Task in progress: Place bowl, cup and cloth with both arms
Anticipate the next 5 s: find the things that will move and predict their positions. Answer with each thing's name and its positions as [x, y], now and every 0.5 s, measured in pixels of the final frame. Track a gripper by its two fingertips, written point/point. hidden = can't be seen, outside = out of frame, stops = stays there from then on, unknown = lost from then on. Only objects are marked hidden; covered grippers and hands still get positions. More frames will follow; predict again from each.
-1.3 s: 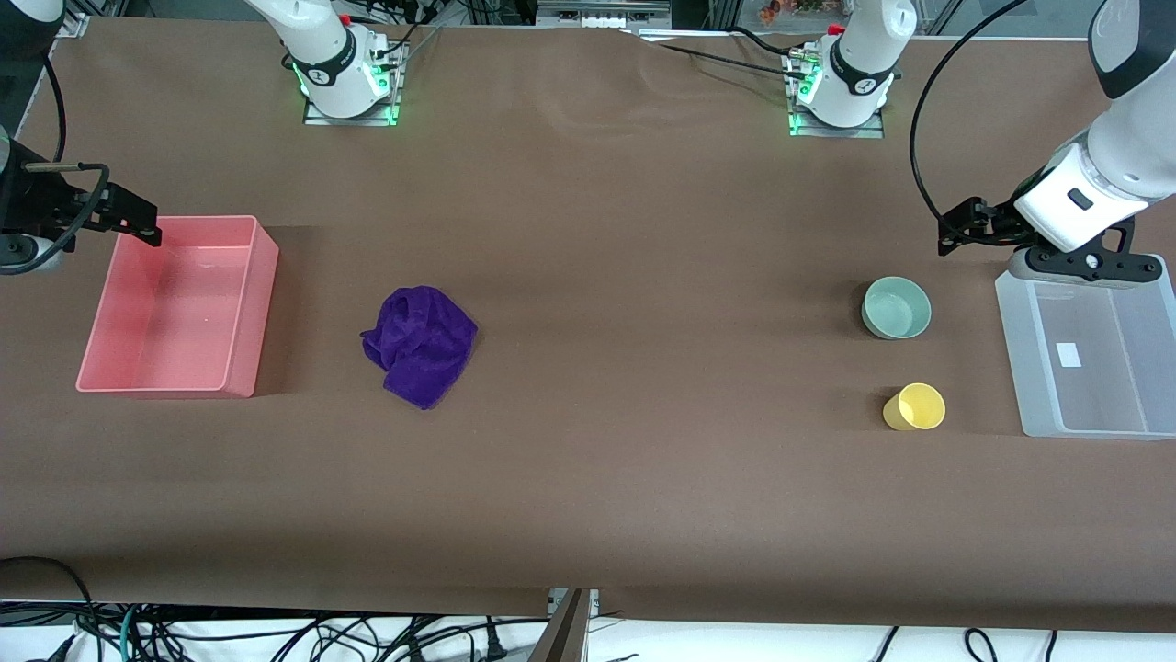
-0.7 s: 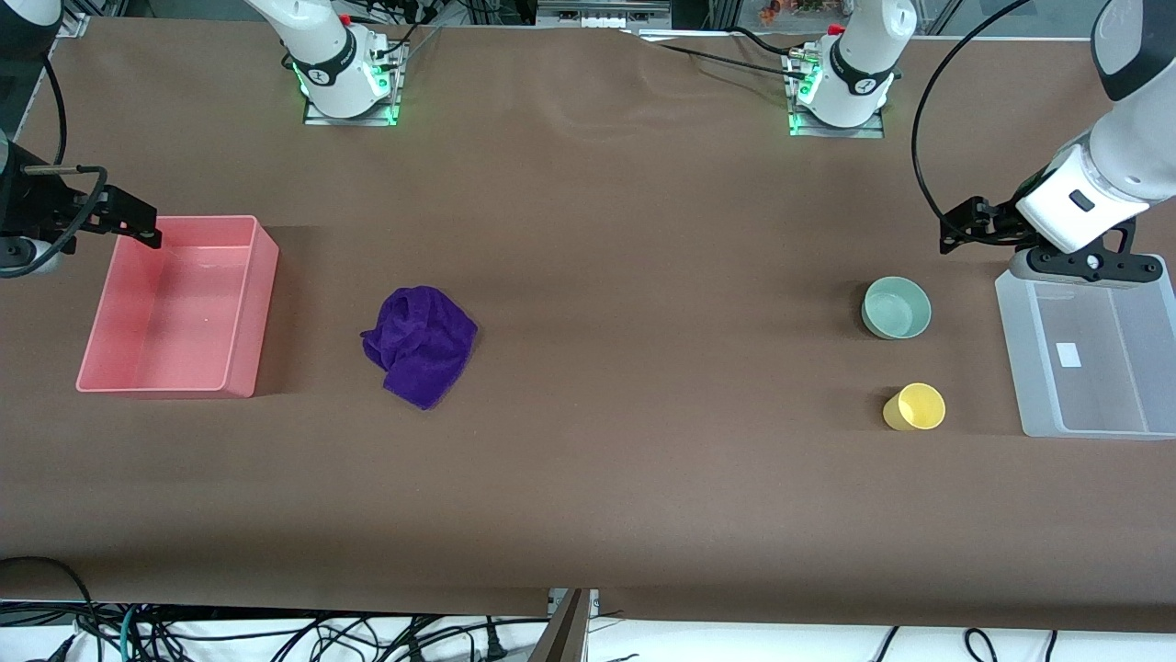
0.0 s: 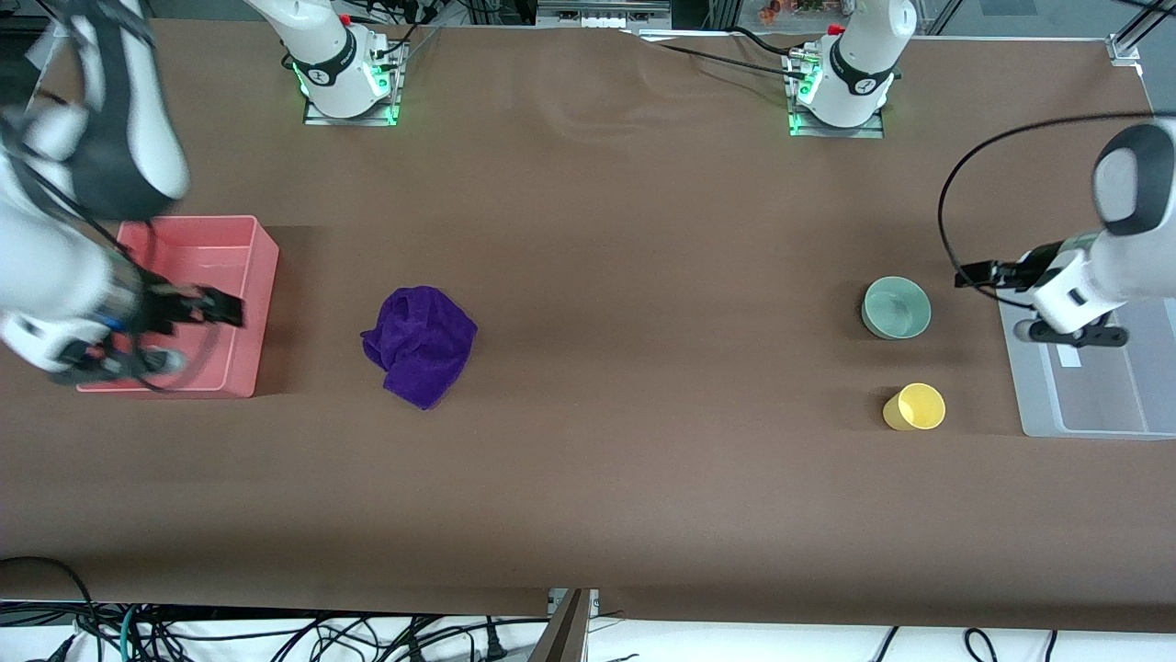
green bowl: [897, 307] [897, 307] [897, 307] [932, 300] [1025, 306] [1100, 322] [1084, 342] [1084, 342] hidden hidden hidden
purple cloth: [421, 344] [421, 344] [421, 344] [422, 344] [400, 349] [343, 343] [217, 310] [129, 298] [164, 317] [195, 333] [195, 333]
robot's left gripper: [959, 280]/[1014, 284] [919, 313]/[963, 319] [910, 318]/[927, 321] [938, 314]/[940, 314] [1085, 308]/[1087, 308] [1133, 339]/[1135, 339] [1113, 348]/[1130, 354] [1110, 348]/[1164, 372] [967, 383]/[1019, 398] [929, 404]/[969, 412] [930, 406]/[934, 407]
robot's right gripper: [175, 329]/[239, 321] [291, 352]/[345, 346] [351, 342]/[400, 339] [377, 333]/[409, 330] [382, 337]/[384, 337] [317, 325]/[318, 325] [157, 285]/[159, 285] [84, 274]/[86, 273] [103, 302]/[132, 291] [104, 269]/[171, 253] [82, 262]/[156, 250]

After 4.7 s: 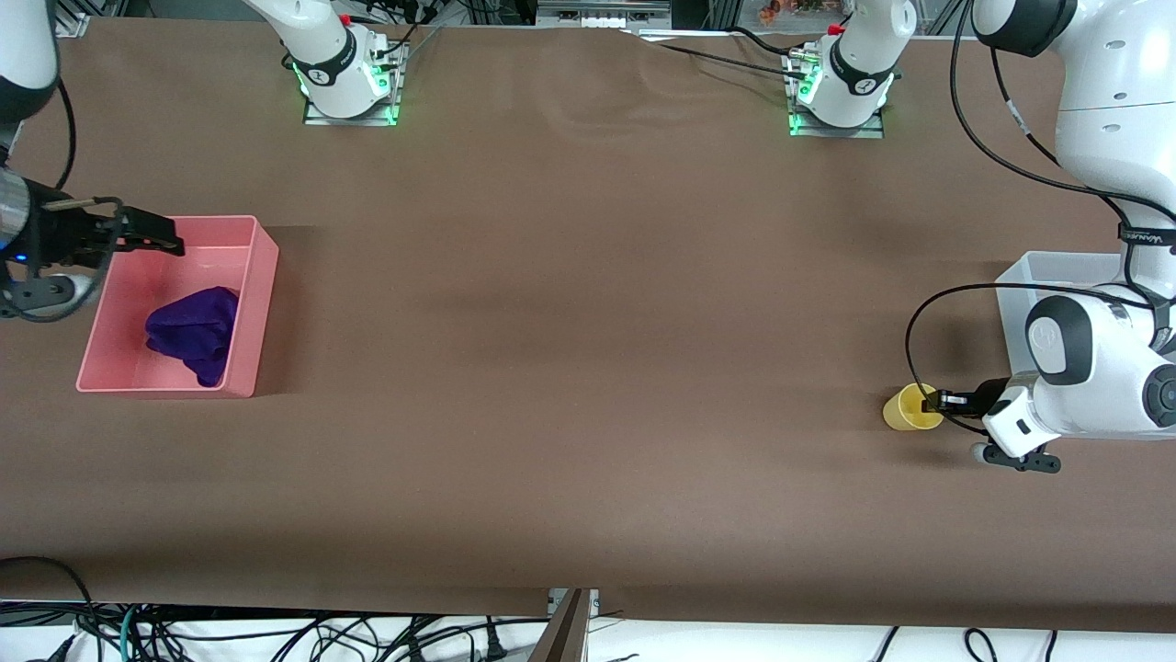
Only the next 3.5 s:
yellow cup: [915, 406] [924, 399] [1064, 339] [1110, 322] [1084, 331] stops
robot's left gripper: [923, 405]/[947, 409] [941, 402]/[943, 403] [1085, 346]/[1088, 346] [1136, 329]/[1138, 330] [1108, 334]/[1122, 340] [1105, 323]/[1156, 344] [1012, 290]/[1078, 304] [960, 262]/[1031, 272]
robot's right gripper: [109, 261]/[180, 248] [60, 259]/[137, 248] [56, 244]/[141, 232] [62, 245]/[146, 234] stops

